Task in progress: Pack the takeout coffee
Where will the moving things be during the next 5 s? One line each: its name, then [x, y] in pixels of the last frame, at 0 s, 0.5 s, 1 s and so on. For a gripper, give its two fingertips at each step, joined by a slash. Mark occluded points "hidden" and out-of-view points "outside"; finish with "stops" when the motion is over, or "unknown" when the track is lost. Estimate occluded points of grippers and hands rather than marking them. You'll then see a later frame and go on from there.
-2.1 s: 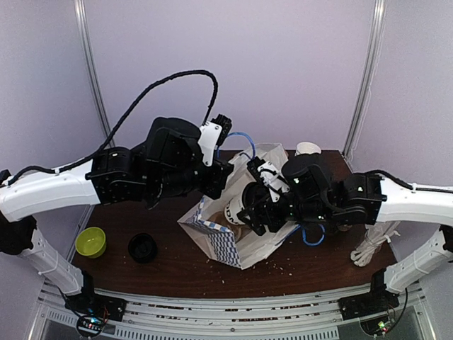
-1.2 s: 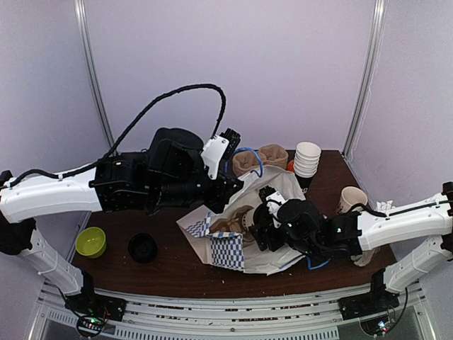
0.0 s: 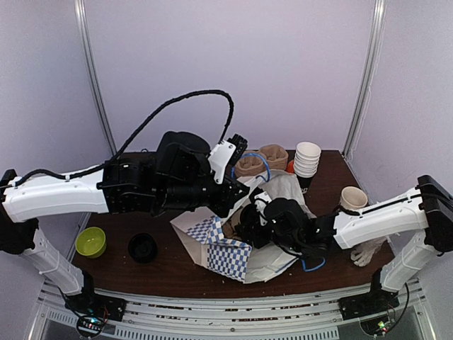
blue checkered paper bag: [244, 228] [237, 229] [232, 228] [226, 228] [229, 233] [232, 235] [235, 233] [239, 231] [241, 231] [242, 232] [247, 229]
white coffee cup with black lid: [243, 220] [241, 220] [239, 219] [242, 222] [245, 236] [246, 241] [246, 230] [246, 220] [249, 215] [251, 217] [250, 219]
brown cardboard cup carrier: [231, 227] [226, 227] [223, 226] [221, 229] [223, 232] [225, 233] [227, 233] [228, 233] [231, 232] stops
robot's left gripper: [248, 191]/[248, 191] [240, 193]/[240, 193] [232, 194]/[232, 194] [224, 199]/[224, 199] [233, 201]/[233, 201] [235, 202]/[235, 202] [236, 203]/[236, 203] [240, 195]/[240, 195] [247, 194]/[247, 194] [248, 194]/[248, 194] [255, 195]/[255, 195]
robot's right gripper: [237, 227]/[259, 217] [235, 226]/[258, 217] [233, 226]/[256, 217] [238, 220]/[260, 213] [238, 254]/[254, 237] [244, 244]/[262, 227] [238, 225]/[260, 214] [235, 225]/[256, 215] [241, 221]/[262, 215] [244, 223]/[265, 220] [241, 220]/[262, 218]

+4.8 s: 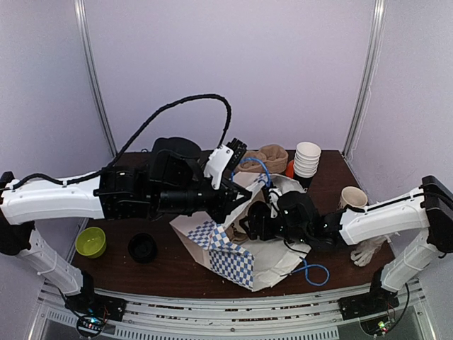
blue checkered paper bag: [243, 232] [252, 224] [254, 219] [238, 222] [224, 223] [214, 224] [212, 224] stops
white coffee cup with black lid: [251, 219] [250, 220] [252, 218] [236, 222] [226, 228] [219, 229] [216, 230] [215, 230] [214, 231] [217, 231] [219, 230]
robot's left gripper: [250, 196]/[250, 196] [260, 187]/[260, 187] [247, 182]/[247, 182] [214, 186]/[214, 186] [196, 191]/[196, 191] [186, 195]/[186, 195] stops
robot's right gripper: [241, 222]/[262, 219] [242, 217]/[264, 213] [247, 223]/[270, 214] [231, 233]/[252, 222] [221, 238]/[242, 226] [214, 238]/[235, 225] [211, 240]/[230, 225] [208, 240]/[227, 225] [205, 238]/[225, 222] [208, 248]/[231, 230] [205, 240]/[229, 223]

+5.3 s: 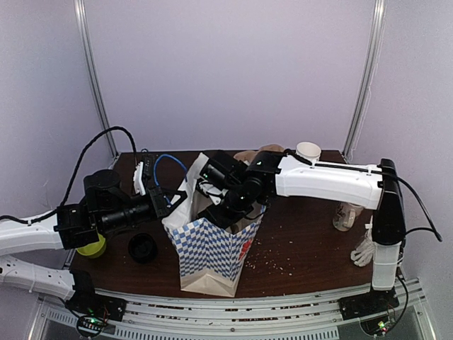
blue checkered paper bag: [210, 226] [210, 226] [209, 226] [209, 226] [210, 226] [210, 226] [209, 223] [208, 220] [206, 219] [202, 222] [210, 227]
white coffee cup with black lid: [220, 229] [220, 229] [220, 229] [221, 229] [221, 229] [222, 229] [219, 228] [217, 226] [212, 227] [201, 231] [211, 232]
brown cardboard cup carrier: hidden hidden hidden hidden hidden hidden hidden hidden hidden [183, 239] [196, 242]
robot's left gripper: [186, 196]/[186, 196] [187, 197]/[187, 197] [187, 198]/[187, 198] [188, 195]/[190, 195] [184, 194]/[198, 191] [189, 187]/[205, 185] [195, 172]/[195, 172] [193, 164]/[193, 164] [207, 157]/[207, 157] [215, 148]/[215, 148] [228, 159]/[228, 159]
robot's right gripper: [203, 232]/[228, 215] [201, 222]/[227, 205] [202, 196]/[231, 180] [214, 160]/[245, 147] [276, 130]/[310, 123] [282, 158]/[314, 156] [280, 156]/[311, 155] [282, 167]/[311, 165] [277, 175]/[304, 166] [286, 146]/[313, 138] [262, 198]/[285, 187]

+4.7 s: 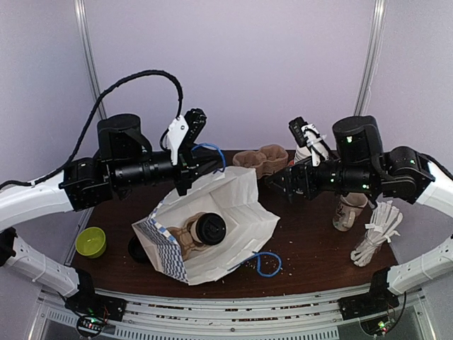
blue checkered paper bag: [206, 226] [213, 227] [215, 228] [216, 229] [219, 229] [236, 223] [245, 219] [245, 215] [226, 212] [214, 210] [209, 209]
white coffee cup with black lid: [205, 230] [217, 233] [215, 232] [216, 233] [217, 234] [230, 223] [241, 214] [240, 213] [229, 216] hidden hidden
brown cardboard cup carrier: [187, 238] [205, 245] [203, 244] [202, 244] [203, 244] [210, 233] [220, 225] [220, 224] [213, 227] hidden hidden
robot's left gripper: [223, 157]/[223, 157] [231, 166]/[231, 166] [233, 168]/[233, 168] [235, 171]/[235, 171] [237, 172]/[237, 172] [239, 171]/[239, 171] [239, 170]/[239, 170] [239, 167]/[239, 167] [236, 162]/[236, 162] [197, 156]/[197, 156] [194, 161]/[196, 161]
robot's right gripper: [267, 180]/[293, 168] [257, 201]/[280, 192] [253, 196]/[277, 182] [250, 188]/[266, 177] [253, 190]/[254, 189] [277, 178]/[277, 178] [291, 171]/[291, 171] [289, 173]/[289, 173] [269, 168]/[269, 168] [246, 170]/[264, 163] [290, 148]/[314, 142]

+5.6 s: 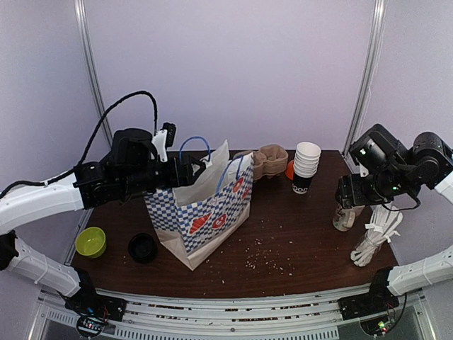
white paper-wrapped straw: [371, 232] [371, 232] [371, 232] [371, 232] [371, 232] [371, 232] [373, 223] [366, 195] [356, 160] [349, 138] [299, 105]
robot's left gripper: [185, 169]/[204, 166] [181, 171]/[204, 169] [183, 175]/[205, 173] [185, 175]/[207, 174] [186, 176]/[208, 175] [187, 177]/[209, 175] [187, 177]/[209, 176] [188, 177]/[210, 176] [186, 177]/[208, 175] [180, 172]/[203, 170] [172, 168]/[197, 165]
robot's right gripper: [337, 196]/[362, 194] [351, 190]/[377, 190] [368, 198]/[385, 199] [371, 202]/[381, 202] [373, 202]/[382, 202] [377, 202]/[378, 203] [378, 191]/[378, 191] [377, 152]/[377, 152] [373, 119]/[373, 119] [358, 94]/[358, 94] [321, 60]/[321, 60]

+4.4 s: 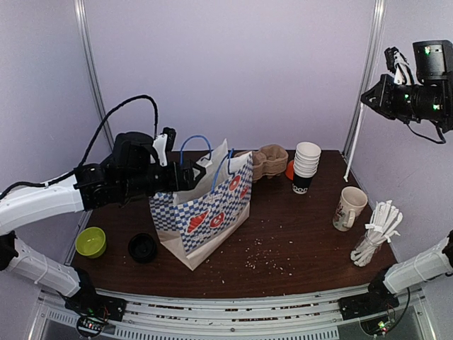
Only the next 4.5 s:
blue checkered paper bag: [202, 208] [201, 206] [201, 206] [200, 206] [200, 206] [200, 206] [206, 207] [276, 218] [314, 242] [314, 242]
white paper-wrapped straw: [355, 142] [304, 109] [261, 105] [220, 110] [197, 160] [189, 193] hidden hidden hidden hidden
robot's left gripper: [181, 173]/[204, 171] [173, 169]/[198, 166] [162, 163]/[187, 158] [141, 154]/[165, 146] [129, 161]/[153, 154] [126, 168]/[150, 160] [125, 169]/[148, 161] [128, 171]/[152, 163] [166, 177]/[188, 172] [215, 172]/[234, 170]
robot's right gripper: [363, 98]/[363, 98] [325, 64]/[325, 64] [291, 55]/[291, 55] [240, 62]/[240, 62] [205, 114]/[205, 114] [190, 159]/[190, 159] [182, 161]/[201, 160] [259, 135]/[275, 134] [256, 171]/[274, 167] [277, 160]/[292, 158]

